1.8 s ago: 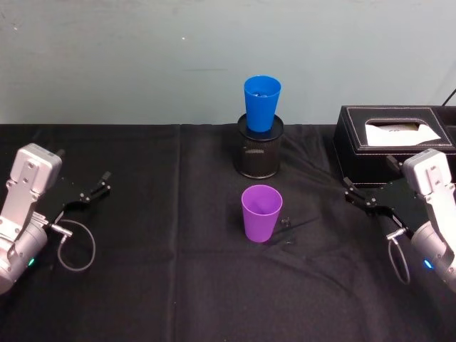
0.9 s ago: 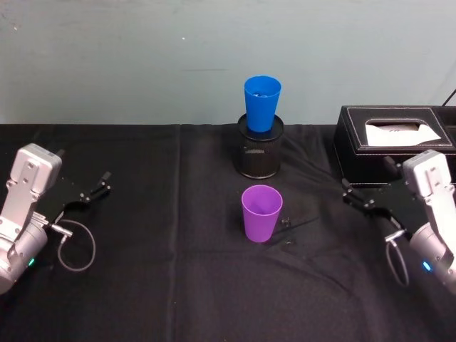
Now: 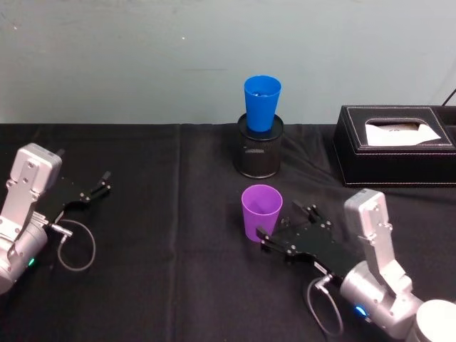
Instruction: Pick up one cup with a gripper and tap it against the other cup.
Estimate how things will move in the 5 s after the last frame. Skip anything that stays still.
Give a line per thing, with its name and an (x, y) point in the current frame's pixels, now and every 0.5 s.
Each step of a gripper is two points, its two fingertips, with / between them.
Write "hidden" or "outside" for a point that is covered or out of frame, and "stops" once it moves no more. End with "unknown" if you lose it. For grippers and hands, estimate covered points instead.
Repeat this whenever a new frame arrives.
purple plastic cup: (261, 212) (264, 205) (266, 198) (270, 186) (277, 171) stops
right gripper: (259, 229)/(295, 203) (253, 214)/(289, 191) (248, 199)/(284, 178) (247, 180)/(283, 162) (253, 163)/(291, 146) stops

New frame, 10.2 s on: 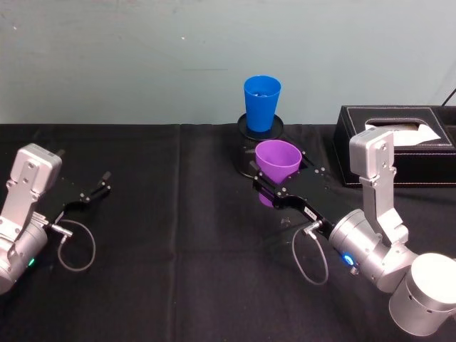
purple plastic cup: (276, 172) (276, 172) (274, 165) (264, 140) (267, 132) (269, 126) stops
right gripper: (252, 164)/(290, 148) (252, 164)/(290, 148) (249, 155)/(287, 140) (241, 130)/(276, 118) (245, 122)/(280, 111) (247, 116)/(282, 105) stops

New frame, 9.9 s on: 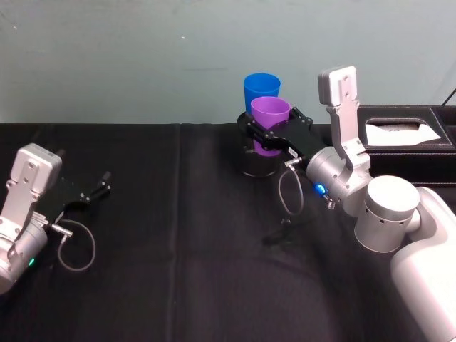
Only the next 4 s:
purple plastic cup: (269, 125) (269, 125) (269, 125) (269, 125) (270, 127) (276, 159) (276, 188) (270, 203) (266, 212)
right gripper: (247, 115)/(282, 104) (247, 115)/(282, 104) (247, 115)/(282, 104) (247, 115)/(282, 104) (248, 116)/(283, 106) (253, 150)/(289, 136) (261, 170)/(299, 154) (268, 168)/(309, 152) (272, 167)/(316, 151)

